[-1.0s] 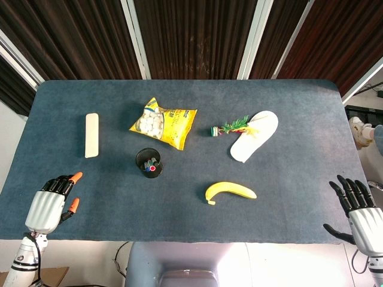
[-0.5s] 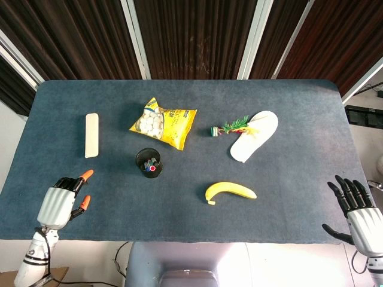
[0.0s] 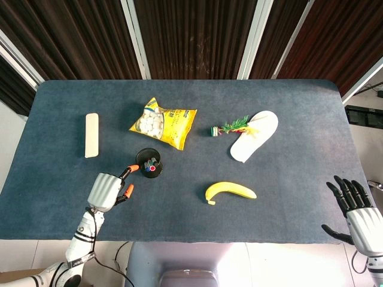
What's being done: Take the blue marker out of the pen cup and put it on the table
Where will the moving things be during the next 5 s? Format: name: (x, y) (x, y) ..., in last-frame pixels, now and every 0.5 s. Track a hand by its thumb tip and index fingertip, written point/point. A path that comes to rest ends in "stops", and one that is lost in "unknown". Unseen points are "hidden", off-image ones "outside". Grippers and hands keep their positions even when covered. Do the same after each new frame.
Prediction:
blue marker: (147, 166) (147, 166) (147, 166) (146, 166) (139, 161) (118, 169) (110, 184) (113, 194) (113, 191) (112, 187) (112, 187)
left robot hand: (132, 185)/(138, 167) (142, 176)/(147, 159) (148, 174)/(150, 164) (148, 171)/(149, 165) (139, 168)/(140, 159) (115, 174)/(117, 166) (105, 186)/(107, 179) (107, 192)/(110, 187) (108, 190)/(110, 182) (102, 184)/(104, 167) (98, 176)/(101, 155)
right robot hand: (323, 225)/(327, 183) (323, 225)/(327, 183) (323, 226)/(328, 182) (323, 226)/(328, 183) (322, 227)/(326, 184) (320, 228)/(323, 185) stops

